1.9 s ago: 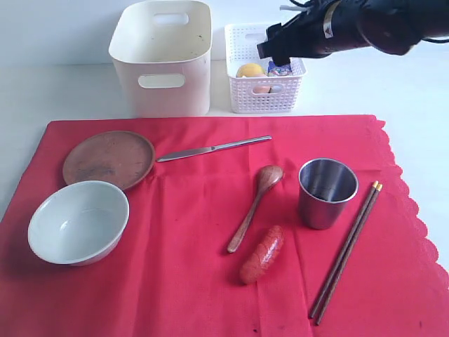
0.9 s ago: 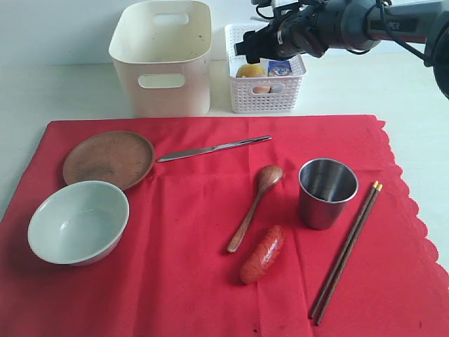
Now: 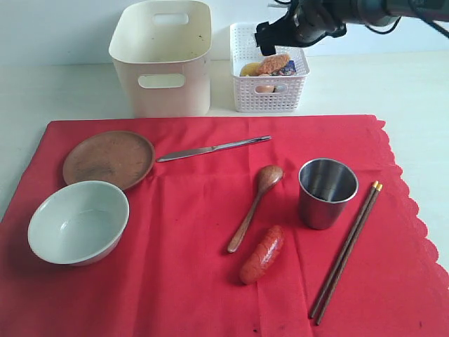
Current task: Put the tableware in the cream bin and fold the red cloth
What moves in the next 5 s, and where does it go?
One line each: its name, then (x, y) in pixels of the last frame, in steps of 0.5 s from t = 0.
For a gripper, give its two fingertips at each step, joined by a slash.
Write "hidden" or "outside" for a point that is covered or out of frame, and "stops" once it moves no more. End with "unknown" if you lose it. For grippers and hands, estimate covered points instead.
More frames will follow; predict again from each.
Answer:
red sausage: (262, 255) (262, 255) (262, 255) (262, 255) (262, 255) (262, 255) (262, 255) (262, 255) hidden hidden (282, 264)
robot's right gripper: (267, 45)/(318, 31) (336, 11)/(339, 10) (324, 39)/(325, 39) (352, 97)/(353, 97) (366, 104)/(366, 104) (304, 130)/(305, 130) (217, 176)/(217, 175) (214, 244)/(247, 214) (238, 271)/(279, 226) (229, 282)/(263, 234) (249, 268)/(281, 221)

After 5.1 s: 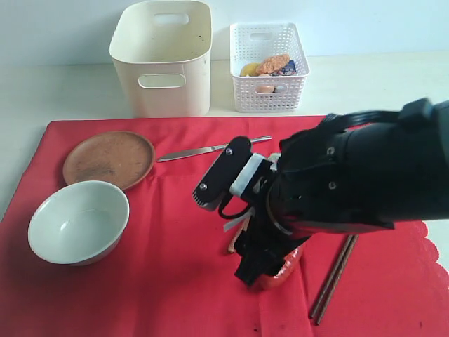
red sausage: (282, 264) (262, 253) hidden hidden (297, 31) (287, 26) (273, 29) (276, 59) (277, 67) stops
robot's right gripper: (254, 253)/(287, 206) (297, 260)/(291, 218) (279, 267)/(257, 227) (261, 222)/(252, 195) (281, 62)/(299, 42) (281, 53)/(299, 43) (266, 48)/(282, 41) (258, 49)/(302, 32) outside outside (444, 27)/(445, 27)

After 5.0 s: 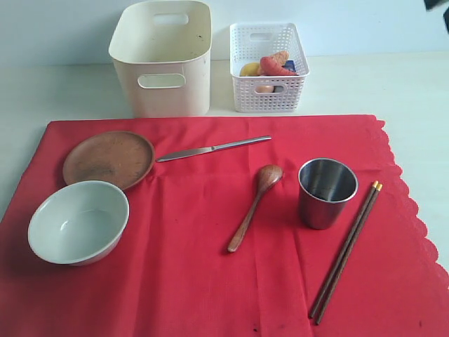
steel cup: (327, 193) (327, 193) (327, 193) (326, 183) (332, 105) (287, 58) (229, 24) (194, 18) (180, 46) (179, 64) (182, 68)
robot's right gripper: (444, 27)/(445, 27) (384, 150)/(398, 149) (332, 166)/(372, 160) (339, 169)/(343, 169) (345, 98)/(348, 98) outside outside (213, 2)/(215, 2) (197, 24)/(205, 24) (183, 11)/(214, 9) outside

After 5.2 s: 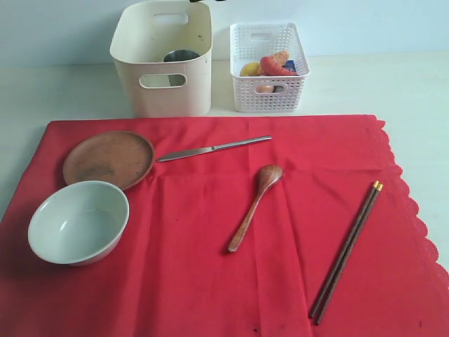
pair of dark wooden chopsticks: (345, 252) (345, 252) (345, 252) (345, 252) (348, 247) (346, 240) (345, 239) (348, 252) (349, 252) (327, 211) (269, 118)
robot's right gripper: outside (305, 97)/(306, 97) (405, 273)/(388, 221) (383, 274)/(352, 231) (357, 256)/(346, 241) (351, 249)/(348, 244) (347, 244)/(344, 239) (357, 270)/(339, 239) (356, 266)/(344, 245) (347, 232)/(342, 222) (268, 98)/(268, 87)

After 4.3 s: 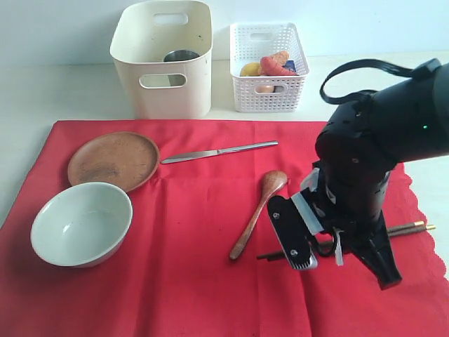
pair of dark wooden chopsticks: (346, 242) (288, 149) (231, 56) (197, 8) (197, 28) (198, 47) (198, 53) (198, 54) hidden hidden (198, 54)
robot's right gripper: (351, 251)/(345, 241) (305, 155)/(302, 145) outside outside outside outside outside outside (160, 53)/(161, 53) (104, 143)/(139, 120) (98, 202)/(133, 173)

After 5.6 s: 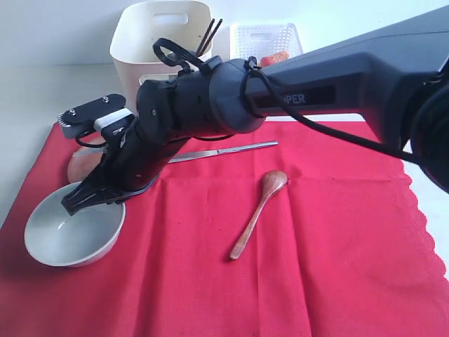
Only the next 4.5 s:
pair of dark wooden chopsticks: (198, 54) (198, 54) (198, 54) (195, 51) (191, 46) (188, 42) (189, 43) (191, 45) (196, 49) (189, 44)
white bowl: (75, 225) (58, 141) (109, 35) (150, 16) (152, 40) (154, 59) (155, 59) (157, 59) (162, 58) (155, 60)
robot's right gripper: (106, 198)/(110, 196) (84, 160)/(87, 159) outside (191, 17)/(194, 17) (180, 19)/(205, 22) outside outside (216, 48)/(223, 39) (274, 141)/(275, 122) (278, 176)/(267, 139)

